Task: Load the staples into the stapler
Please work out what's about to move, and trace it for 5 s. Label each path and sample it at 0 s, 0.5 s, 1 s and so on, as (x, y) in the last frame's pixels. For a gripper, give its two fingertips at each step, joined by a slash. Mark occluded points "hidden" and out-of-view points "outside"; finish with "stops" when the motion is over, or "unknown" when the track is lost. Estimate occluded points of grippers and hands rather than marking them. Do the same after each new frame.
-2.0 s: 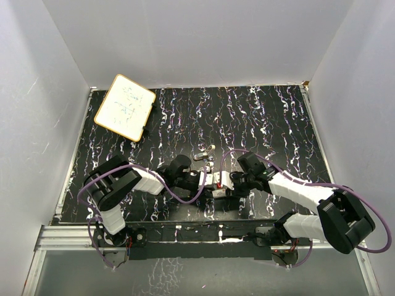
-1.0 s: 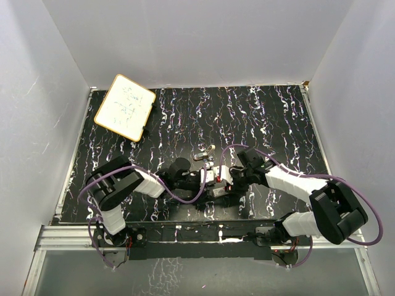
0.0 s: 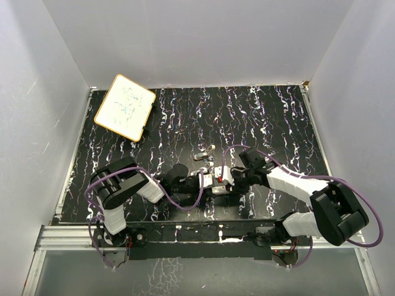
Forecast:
small white staple box: (219, 190) (220, 189) (221, 188) (222, 188) (223, 187) (223, 187) (223, 187) (224, 188) (225, 189) (227, 190) (228, 191)
robot's left gripper: (215, 188)/(215, 195) (213, 188)/(214, 194) (212, 185)/(213, 198) (207, 187)/(207, 202) (199, 178)/(196, 193) (190, 178)/(188, 193) stops
robot's right gripper: (230, 192)/(230, 187) (233, 190)/(232, 185) (235, 187)/(233, 175) (239, 184)/(238, 171) (232, 181)/(235, 170) (229, 182)/(233, 176) (230, 183)/(233, 178) stops

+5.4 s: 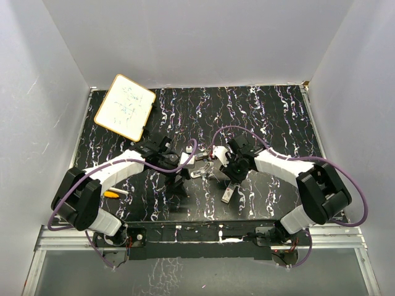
robot's left gripper: (190, 180)/(187, 195) (190, 180)/(187, 195) (190, 180)/(187, 196) (190, 181)/(187, 196) (190, 181)/(187, 196) (190, 180)/(187, 196) (189, 180)/(186, 196) (188, 180)/(185, 196) (187, 178)/(185, 195) (177, 167)/(177, 183) (176, 167)/(177, 183)
robot's right gripper: (233, 182)/(235, 178) (232, 183)/(234, 178) (232, 183)/(234, 179) (232, 184)/(234, 180) (233, 186)/(235, 182) (233, 185)/(234, 183) (232, 184)/(233, 182) (231, 187)/(232, 185) (227, 183)/(228, 181) (216, 185)/(217, 182) (221, 184)/(225, 174)

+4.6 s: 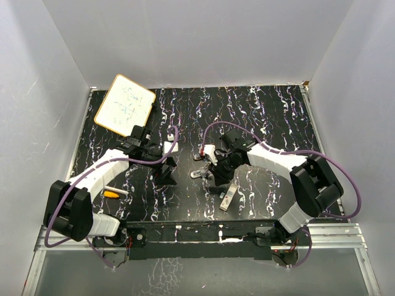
robot's left gripper: (176, 167)/(177, 183) (176, 167)/(177, 183) (176, 167)/(177, 183) (176, 166)/(177, 183) (176, 165)/(177, 182) (176, 165)/(177, 182) (176, 165)/(177, 182) (176, 165)/(177, 182) (176, 160)/(178, 179) (173, 137)/(180, 153) (185, 113)/(189, 126)
robot's right gripper: (216, 185)/(217, 181) (220, 183)/(225, 173) (217, 183)/(224, 172) (219, 185)/(226, 173) (221, 184)/(226, 175) (224, 183)/(229, 174) (223, 184)/(226, 177) (223, 182)/(225, 178) (223, 181)/(225, 179) (211, 166)/(212, 164) (190, 133)/(191, 130)

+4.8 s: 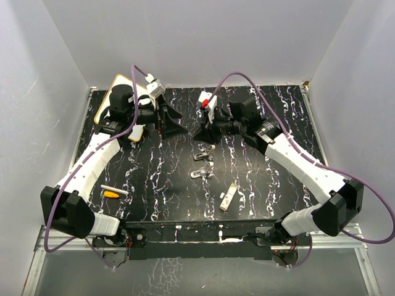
thin staple strip: (192, 137) (189, 130) (188, 129) (189, 128) (189, 128) (189, 127) (189, 127) (189, 127) (189, 127) hidden hidden
robot's left gripper: (182, 116)/(188, 130) (188, 114)/(189, 123) (189, 117)/(188, 123) (189, 120)/(188, 123) (188, 120)/(188, 123) (188, 120)/(188, 123) (189, 121)/(188, 123) (189, 122)/(189, 123) (189, 123)/(189, 124) (189, 120)/(189, 122) (191, 142)/(191, 143)
robot's right gripper: (193, 137)/(194, 135) (189, 130)/(190, 129) (189, 131)/(189, 129) (190, 130)/(190, 128) (190, 129)/(190, 127) (190, 128)/(190, 126) (190, 128)/(190, 126) (190, 128)/(190, 127) (190, 129)/(191, 126) (204, 125)/(208, 118) (231, 137)/(237, 130)

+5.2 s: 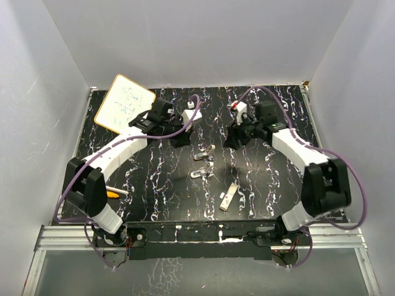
robot's left gripper: (190, 142)/(191, 143) (193, 144)/(194, 146) (194, 144)/(195, 145) (200, 150)/(201, 151) stops
robot's right gripper: (223, 145)/(230, 138) (214, 154)/(219, 150) (211, 147)/(214, 145) (214, 151)/(217, 148) (222, 147)/(226, 144) (226, 147)/(230, 145) stops

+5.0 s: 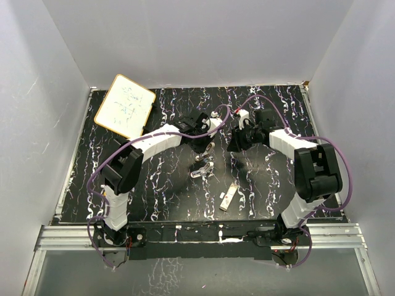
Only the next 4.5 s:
robot's left gripper: (203, 150)/(204, 152) (202, 151)/(204, 152) (202, 152)/(203, 154) (202, 153)/(203, 154) (202, 154)/(203, 155) (200, 154)/(203, 157) (196, 146)/(205, 156) (175, 137)/(186, 144) (167, 136)/(178, 143) (165, 136)/(177, 144)
robot's right gripper: (227, 149)/(231, 147) (227, 149)/(231, 147) (227, 150)/(231, 147) (227, 150)/(231, 148) (227, 150)/(231, 148) (228, 150)/(232, 148) (229, 155)/(233, 150) (220, 178)/(222, 167) (210, 203)/(208, 189) (215, 202)/(213, 187)

